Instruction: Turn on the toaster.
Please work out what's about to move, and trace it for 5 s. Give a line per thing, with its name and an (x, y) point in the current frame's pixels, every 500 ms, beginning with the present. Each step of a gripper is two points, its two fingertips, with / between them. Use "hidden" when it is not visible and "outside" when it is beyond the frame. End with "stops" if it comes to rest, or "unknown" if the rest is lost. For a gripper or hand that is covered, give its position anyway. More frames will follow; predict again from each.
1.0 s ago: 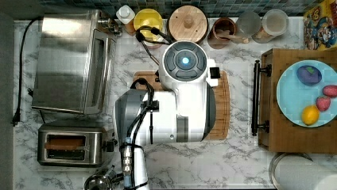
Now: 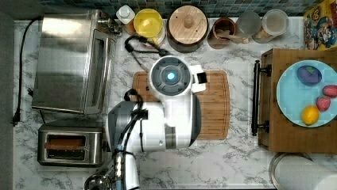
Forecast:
gripper: (169, 92)/(165, 89) (143, 111)/(138, 109) (133, 126)/(128, 124) (116, 137)/(111, 137) (107, 147)/(103, 147) (111, 144)/(106, 144) (111, 144)/(106, 144) (113, 144)/(109, 144) (114, 144)/(109, 143) (115, 142)/(111, 142) (115, 141)/(111, 141)

